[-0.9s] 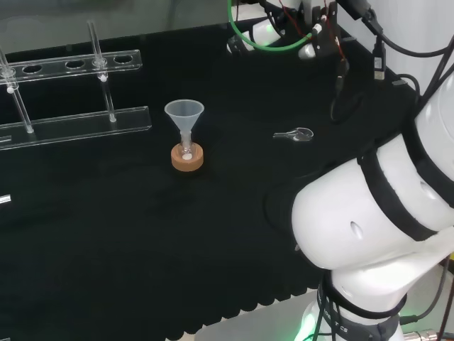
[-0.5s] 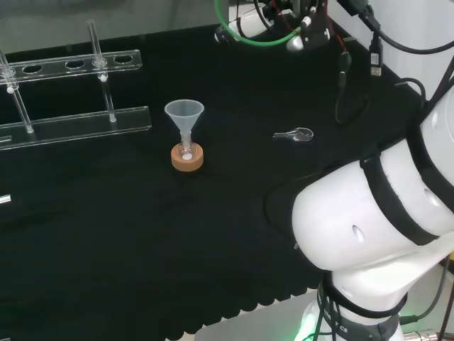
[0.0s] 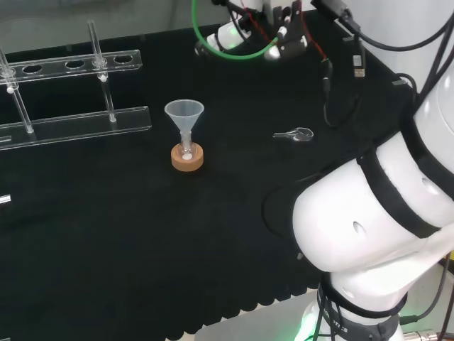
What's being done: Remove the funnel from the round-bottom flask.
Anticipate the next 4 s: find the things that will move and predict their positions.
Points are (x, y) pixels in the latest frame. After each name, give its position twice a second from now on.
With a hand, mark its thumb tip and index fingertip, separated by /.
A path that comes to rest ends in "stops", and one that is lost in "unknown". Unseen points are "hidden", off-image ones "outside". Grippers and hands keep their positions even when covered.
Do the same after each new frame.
small glass round-bottom flask: (187, 148) (187, 148) (187, 148) (187, 148) (187, 148) (187, 148) (187, 148) (194, 148) (206, 149)
cork ring stand: (187, 158) (187, 158) (187, 158) (187, 158) (187, 158) (187, 158) (187, 158) (194, 158) (206, 159)
white robot hand: (267, 55)/(198, 49) (245, 65)/(177, 61) (235, 78)/(166, 73) (227, 95)/(162, 90) (216, 112)/(156, 110) (214, 119)/(160, 117) (215, 123)/(166, 122) (217, 128)/(166, 124) (219, 134)/(163, 126)

